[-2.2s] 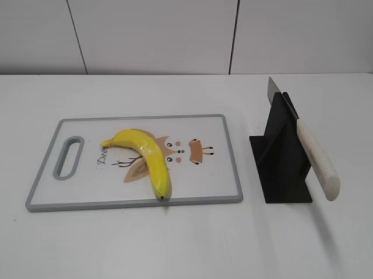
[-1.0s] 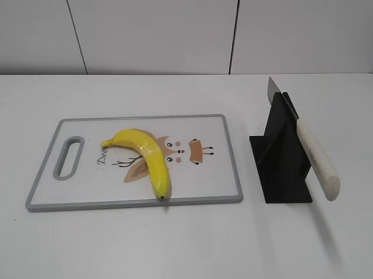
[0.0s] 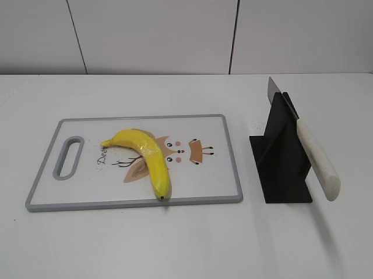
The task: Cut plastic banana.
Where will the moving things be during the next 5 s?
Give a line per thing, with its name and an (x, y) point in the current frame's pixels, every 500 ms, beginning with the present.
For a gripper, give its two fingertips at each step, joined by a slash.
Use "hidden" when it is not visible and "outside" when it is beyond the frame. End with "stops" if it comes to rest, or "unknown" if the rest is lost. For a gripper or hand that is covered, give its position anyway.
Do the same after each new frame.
kitchen knife with white handle: (301, 135) (301, 135) (301, 135) (301, 135) (301, 135) (306, 108) (313, 72) (317, 39) (284, 36) (237, 38) (192, 57)
robot's left gripper: outside outside outside outside outside outside outside outside outside outside (57, 1)/(60, 37)
robot's right gripper: outside outside (339, 142)/outside (307, 176)/(344, 173) (308, 187)/(321, 187) (308, 179)/(321, 180) (327, 145)/(340, 146) (329, 91)/(342, 90) (313, 94)/(321, 89) (282, 78)/(287, 71) (256, 84)/(255, 77)

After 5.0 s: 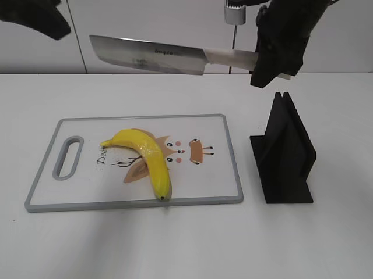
kitchen knife with white handle: (189, 59) (179, 64) (170, 69) (165, 71) (165, 70) (167, 94) (170, 130) (171, 132) (169, 98) (169, 89) (172, 88)
robot's left gripper: (65, 8)/(68, 43) (98, 45)/(96, 70) (101, 63)/(100, 74) (100, 67)/(99, 77) (97, 66)/(97, 67) (105, 86)/(105, 87) (119, 152)/(119, 153) (120, 146)/(120, 147) (109, 91)/(109, 92) (111, 81)/(113, 92) (101, 39)/(113, 72)
robot's right gripper: (254, 85)/(253, 78) (234, 95)/(231, 88) (231, 84)/(229, 76) (231, 84)/(228, 77) (227, 82)/(226, 75) (231, 92)/(229, 85) (225, 146)/(223, 140) (225, 140)/(223, 134) (230, 97)/(228, 90) stops

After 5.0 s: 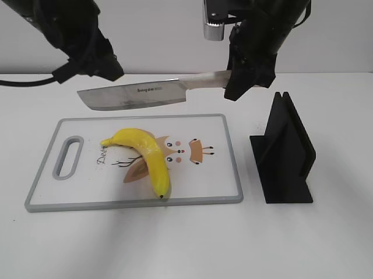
kitchen knife with white handle: (170, 91) (201, 48) (240, 17) (279, 40) (320, 80) (322, 97) (315, 105) (308, 120) (302, 129) (302, 134) (302, 135)
robot's left gripper: (105, 45)/(116, 78) outside/(9, 23) outside outside stops
robot's right gripper: (228, 98)/(226, 91) (243, 66)/(247, 61) (261, 42)/(270, 40) (318, 86)/(331, 85) (334, 116)/(347, 115) (331, 131)/(344, 131) (322, 139)/(334, 139) (314, 166)/(326, 166) (303, 172)/(315, 173) (305, 181)/(322, 183) (300, 154)/(345, 157)

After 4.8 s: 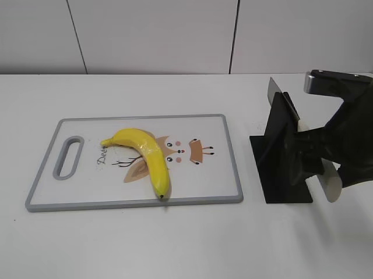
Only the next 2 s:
robot's right gripper: (295, 181)/(336, 185) (351, 114)/outside outside outside outside

